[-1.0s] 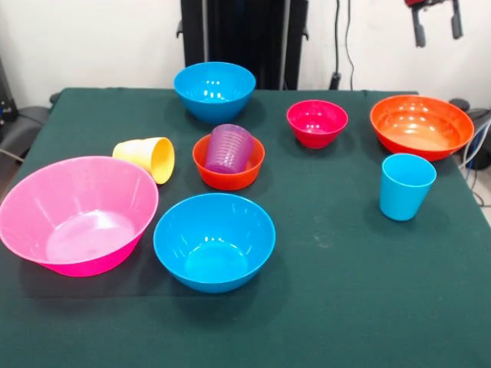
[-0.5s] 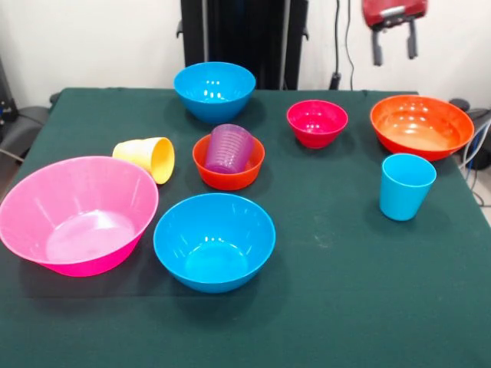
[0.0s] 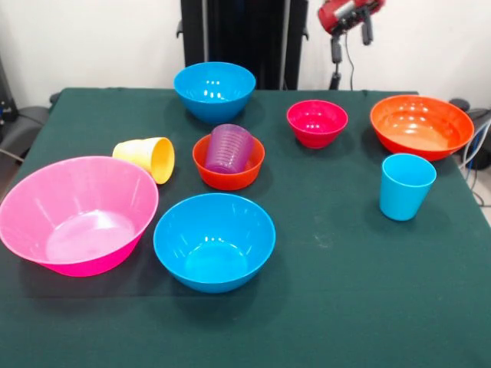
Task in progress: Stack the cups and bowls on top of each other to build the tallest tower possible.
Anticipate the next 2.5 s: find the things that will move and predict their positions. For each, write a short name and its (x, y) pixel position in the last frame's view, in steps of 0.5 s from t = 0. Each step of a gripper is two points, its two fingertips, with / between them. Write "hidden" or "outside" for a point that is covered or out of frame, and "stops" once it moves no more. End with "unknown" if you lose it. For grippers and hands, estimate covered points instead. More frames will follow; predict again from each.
gripper: (365, 42)/(342, 56) (321, 6)/(302, 26) (286, 14)/(269, 33) (279, 38)/(264, 55) (294, 7)/(277, 30) (301, 23)/(284, 45)

